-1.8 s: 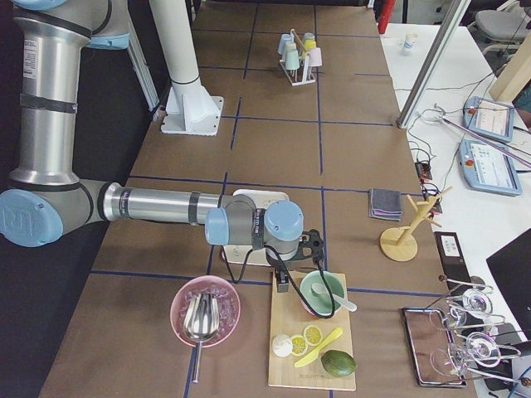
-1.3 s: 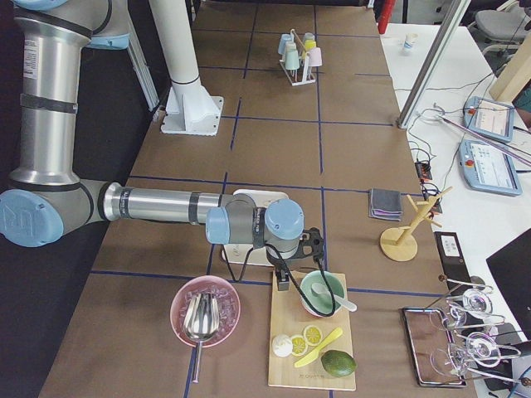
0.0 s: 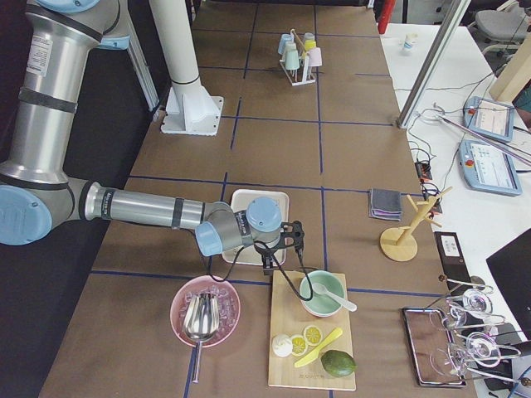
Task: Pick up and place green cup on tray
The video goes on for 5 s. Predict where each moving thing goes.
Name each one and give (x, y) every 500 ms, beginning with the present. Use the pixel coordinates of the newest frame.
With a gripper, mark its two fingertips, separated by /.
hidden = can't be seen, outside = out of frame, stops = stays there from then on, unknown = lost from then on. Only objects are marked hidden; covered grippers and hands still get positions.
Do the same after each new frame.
cream rectangular tray: (256, 227) (256, 227) (256, 227) (256, 227) (256, 227) (256, 227) (256, 227) (258, 218) (264, 193) (273, 147) (274, 126)
robot's right gripper: (267, 243)/(269, 269) (260, 243)/(259, 267) (257, 248)/(257, 273) (258, 248)/(258, 272) (257, 251)/(257, 271) (255, 254)/(255, 272) (255, 259)/(254, 271) (257, 262)/(257, 263) (267, 225)/(267, 226) (276, 174)/(276, 176) (271, 140)/(271, 141)

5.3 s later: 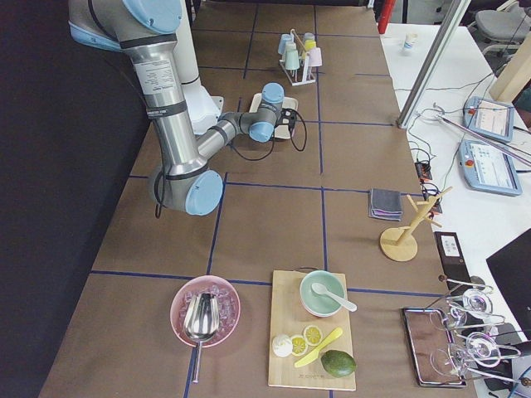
robot's left gripper: outside outside outside outside (299, 4)/(286, 10) (296, 22)/(281, 30) (291, 35)/(275, 44) (286, 45)/(272, 51) (290, 51)/(278, 52) (290, 58)/(280, 55) (289, 63)/(280, 58)
robot's right gripper: (269, 136)/(269, 137) (269, 137)/(269, 138) (275, 135)/(273, 142) (285, 139)/(281, 158) (284, 162)/(281, 182) (283, 171)/(279, 191) (285, 176)/(282, 197) (284, 200)/(285, 222) (276, 226)/(277, 250) (273, 234)/(274, 260) (272, 235)/(273, 261)

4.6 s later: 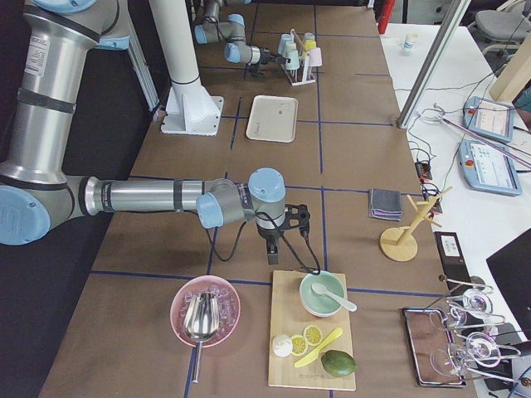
light green cup: (292, 60) (292, 60) (292, 60) (292, 59) (293, 57) (293, 55) (294, 53) (295, 51) (292, 48) (290, 44) (288, 54)
robot's left gripper: (289, 60)/(279, 56) (290, 63)/(281, 58) (292, 64)/(283, 60) (297, 65)/(287, 61) (298, 64)/(289, 60) (299, 63)/(290, 59) (299, 62)/(291, 59) (301, 56)/(294, 54) (299, 40)/(292, 40) (296, 34)/(288, 40) (292, 43)/(285, 56)

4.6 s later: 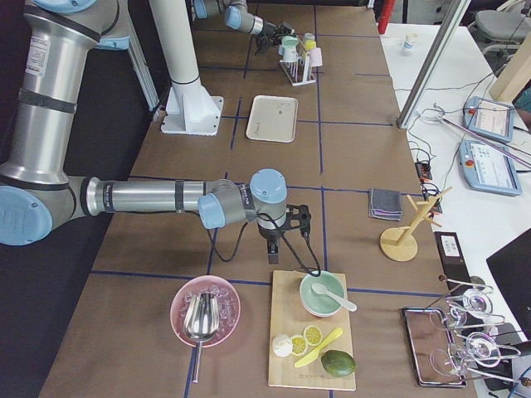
light green cup: (290, 43) (287, 58) (285, 72) (282, 87) (282, 91) (281, 95) (280, 99) (278, 103) (276, 106) stops
robot's left gripper: (295, 35)/(287, 43) (290, 49)/(284, 62) (288, 73)/(283, 82) (286, 87)/(281, 95) (286, 92)/(281, 100) (286, 95)/(281, 103) (284, 97)/(279, 105) (282, 100)/(277, 108) (281, 103)/(275, 111) stops

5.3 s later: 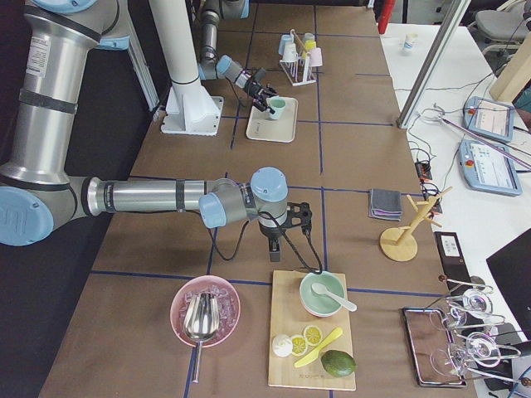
robot's left gripper: (281, 102)/(274, 112) (280, 103)/(274, 112) (280, 103)/(273, 114) (280, 98)/(271, 109) (280, 88)/(271, 99) (285, 69)/(274, 80) (306, 48)/(298, 61) (321, 36)/(316, 51) (330, 32)/(325, 48) (331, 20)/(325, 33) (314, 2)/(311, 11)

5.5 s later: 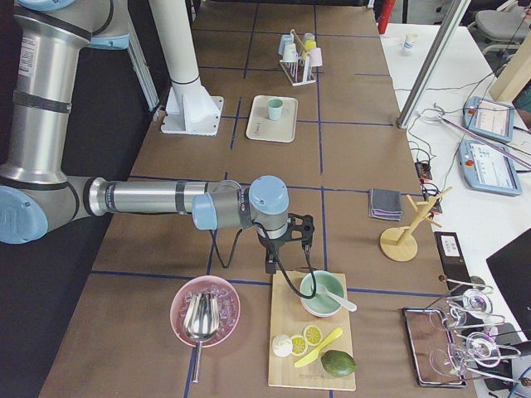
robot's left gripper: outside/(296, 2) outside stops
robot's right gripper: (275, 240)/(273, 268) (275, 241)/(273, 269) (275, 242)/(273, 270) (274, 243)/(273, 272) (273, 245)/(272, 273) stops

